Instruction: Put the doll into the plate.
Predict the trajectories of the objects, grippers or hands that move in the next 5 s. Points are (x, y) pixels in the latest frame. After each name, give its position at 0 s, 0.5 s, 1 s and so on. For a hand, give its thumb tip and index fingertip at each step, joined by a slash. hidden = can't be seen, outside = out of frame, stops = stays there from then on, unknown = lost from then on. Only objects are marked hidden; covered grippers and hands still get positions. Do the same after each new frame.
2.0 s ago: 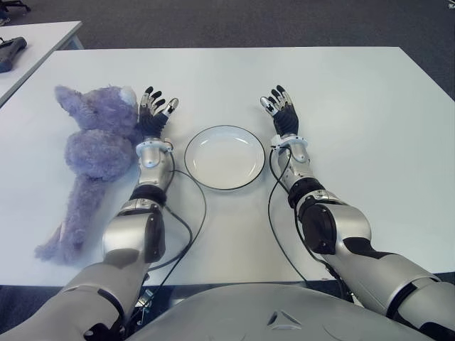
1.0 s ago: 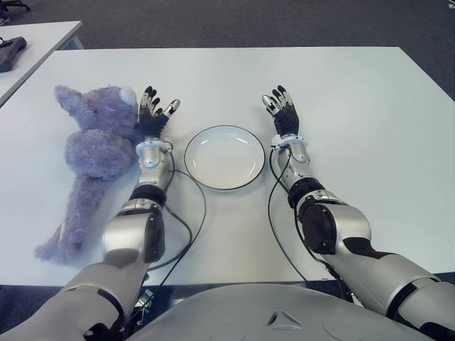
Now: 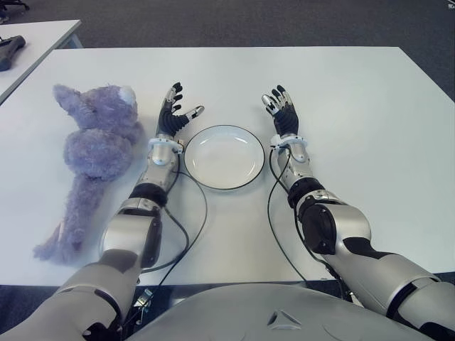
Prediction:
purple plush doll: (95, 155) (92, 156) (88, 158) (83, 159) stops
left robot hand: (203, 107)/(178, 83) (193, 103)/(169, 76) (183, 97)/(156, 67) (169, 82)/(138, 45) (166, 70)/(133, 28) (173, 63)/(141, 22) (189, 50)/(157, 4) (201, 42)/(166, 0) (194, 42)/(158, 0) (184, 42)/(145, 0) (159, 42)/(112, 0)

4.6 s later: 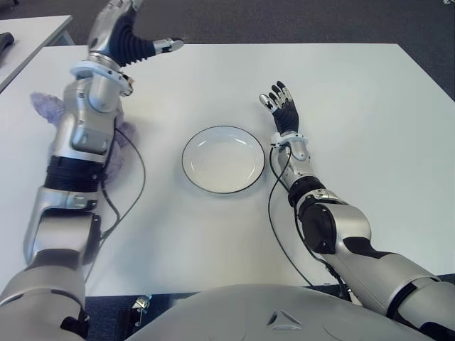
left robot hand: (183, 42)/(142, 0) (153, 43)/(105, 0) (129, 47)/(81, 0) (106, 64)/(66, 6) (92, 93)/(63, 35) (99, 113)/(75, 63) (117, 127)/(95, 83) (136, 141)/(116, 103) (165, 151)/(148, 118) (169, 152)/(151, 119) (166, 154)/(145, 118)

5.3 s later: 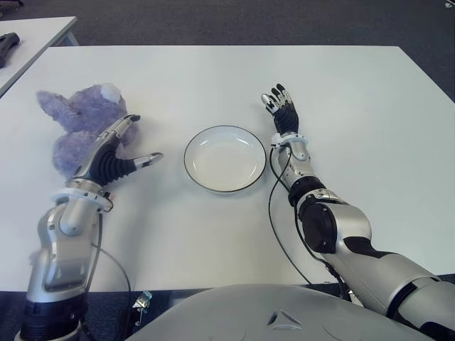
purple plush doll: (86, 157) (86, 157) (86, 157) (86, 157) (86, 157) (86, 157) (88, 155) (96, 151) (103, 146) (115, 143) (129, 140)
left robot hand: (162, 155)/(140, 117) (136, 148)/(107, 104) (108, 146)/(71, 95) (97, 148)/(55, 92) (93, 153)/(49, 102) (99, 148)/(57, 107) (98, 140)/(57, 107) (103, 136)/(65, 107) (109, 132)/(74, 107) (120, 130)/(90, 107) (132, 127)/(107, 107)

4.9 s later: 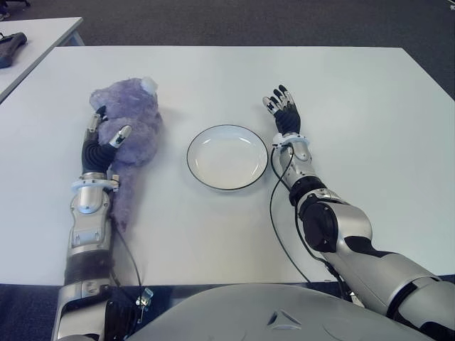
purple plush doll: (127, 140) (144, 138) (162, 136) (177, 134) (178, 130) (180, 126) (179, 124) (177, 124) (172, 123) (164, 121) (156, 116)
left robot hand: (129, 127)/(105, 107) (147, 126)/(124, 106) (165, 124)/(144, 105) (179, 122)/(160, 105) (176, 118)/(161, 105) (173, 114)/(162, 106) (169, 111)/(160, 105) (167, 110)/(159, 104) (161, 109)/(153, 103) (152, 105)/(143, 98) (144, 97)/(136, 89)

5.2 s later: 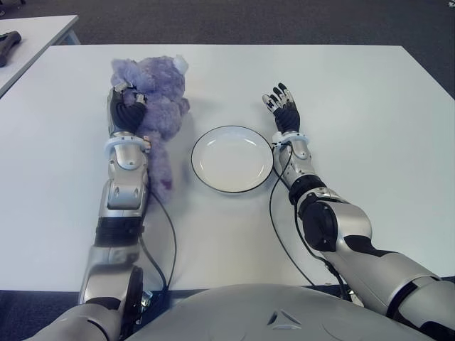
purple plush doll: (154, 114) (155, 109) (159, 100) (168, 93) (179, 89) (189, 91) (200, 97) (212, 104) (224, 111) (228, 118) (231, 125)
left robot hand: (141, 94)/(133, 85) (143, 87)/(135, 77) (147, 77)/(139, 65) (157, 69)/(150, 55) (169, 65)/(163, 51) (180, 66)/(175, 51) (191, 72)/(187, 57) (203, 80)/(199, 65) (214, 88)/(211, 73) (217, 94)/(215, 80) (219, 102)/(217, 89)

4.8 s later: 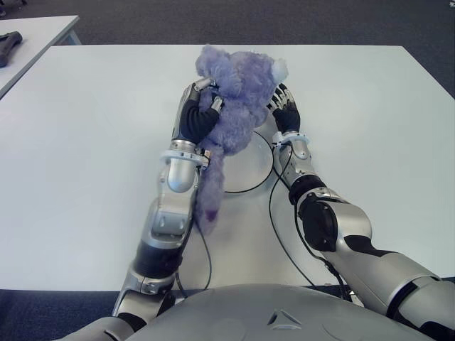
purple plush doll: (230, 121) (233, 131) (232, 137) (231, 142) (229, 145) (227, 146) (230, 152) (230, 156) (233, 162) stops
left robot hand: (219, 98)/(217, 85) (220, 108)/(217, 96) (218, 115)/(215, 104) (216, 121)/(213, 110) (213, 124)/(210, 114) (210, 126)/(208, 117) (214, 132)/(211, 122) (217, 136)/(213, 126) (227, 139)/(218, 128) stops

